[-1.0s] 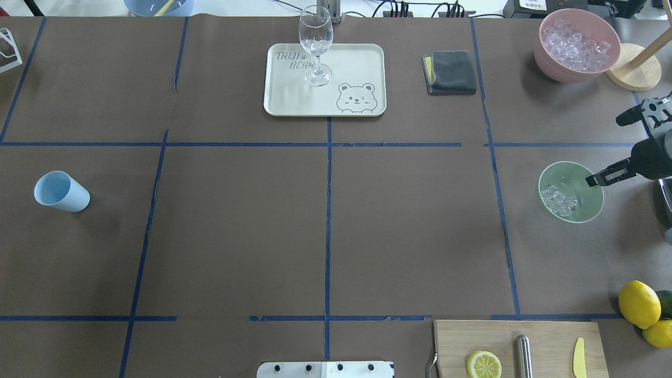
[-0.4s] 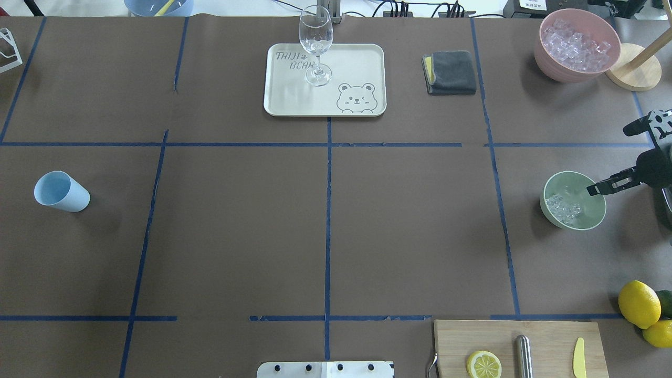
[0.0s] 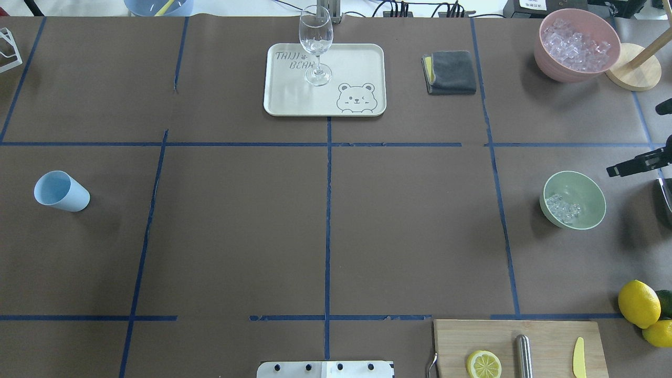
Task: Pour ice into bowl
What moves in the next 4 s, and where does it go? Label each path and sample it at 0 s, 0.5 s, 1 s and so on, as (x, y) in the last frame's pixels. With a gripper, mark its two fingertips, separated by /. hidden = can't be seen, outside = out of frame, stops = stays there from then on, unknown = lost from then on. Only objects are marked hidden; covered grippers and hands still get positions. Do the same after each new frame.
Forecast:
robot's right gripper: (600, 178)/(623, 170) outside outside outside outside stops

